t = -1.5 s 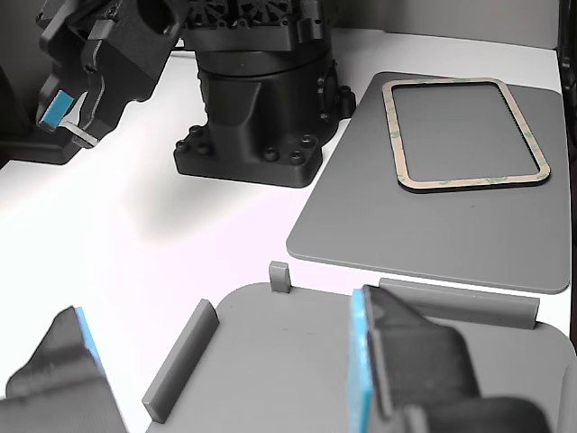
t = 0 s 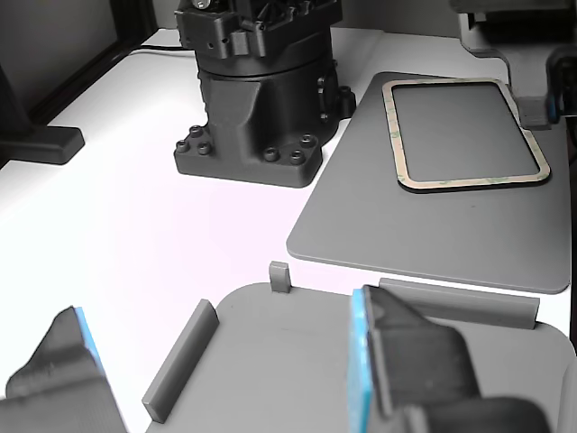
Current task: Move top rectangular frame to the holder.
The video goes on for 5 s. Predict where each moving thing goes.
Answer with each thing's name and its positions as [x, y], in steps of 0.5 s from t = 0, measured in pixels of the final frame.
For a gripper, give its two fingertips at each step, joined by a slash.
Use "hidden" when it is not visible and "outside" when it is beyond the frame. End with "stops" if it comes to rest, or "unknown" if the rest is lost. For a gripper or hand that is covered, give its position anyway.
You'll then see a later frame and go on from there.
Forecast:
rectangular frame with tan adhesive backing: [463, 133] [463, 133] [463, 133] [463, 133] [463, 133] [463, 133] [457, 134] [483, 139] [558, 150] [523, 179] [460, 213]
left gripper: [552, 121]/[536, 128] [535, 134]/[535, 149] [519, 147]/[532, 169] [504, 161]/[518, 183] [497, 168]/[511, 190] [495, 171]/[510, 193] [499, 178]/[509, 192] [509, 180]/[518, 186] [528, 174]/[542, 172] [410, 186]/[429, 185] [257, 202]/[283, 205]

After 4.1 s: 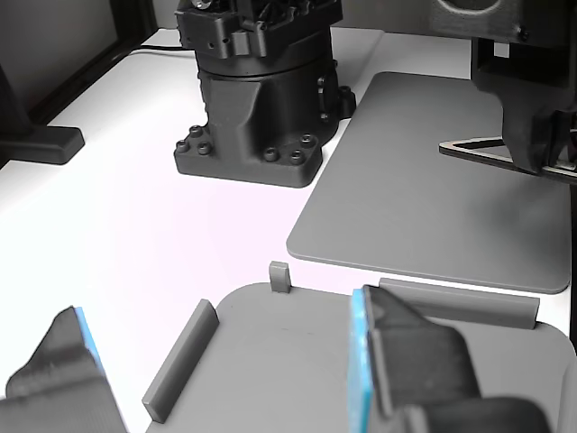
rectangular frame with tan adhesive backing: [573, 152] [510, 186] [447, 219] [408, 300] [382, 352] [379, 363] [375, 373] [373, 381] [373, 383] [374, 386] [375, 388]
left gripper: [532, 172]/[546, 169] [379, 189]/[400, 189] [226, 206]/[253, 209] [177, 284]/[203, 290] [148, 336]/[173, 343] [150, 348]/[175, 356] [153, 361]/[177, 368] [155, 369]/[179, 377] [156, 372]/[181, 380] [158, 375]/[182, 383] [105, 328]/[141, 344]

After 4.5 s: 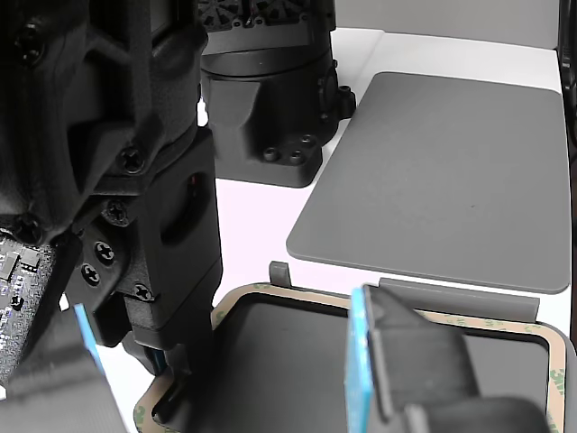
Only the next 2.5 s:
left gripper: [158, 375]/[182, 383] [105, 328]/[141, 344] [53, 281]/[100, 305] [0, 235]/[59, 265] [28, 187]/[82, 207] [57, 139]/[105, 150]

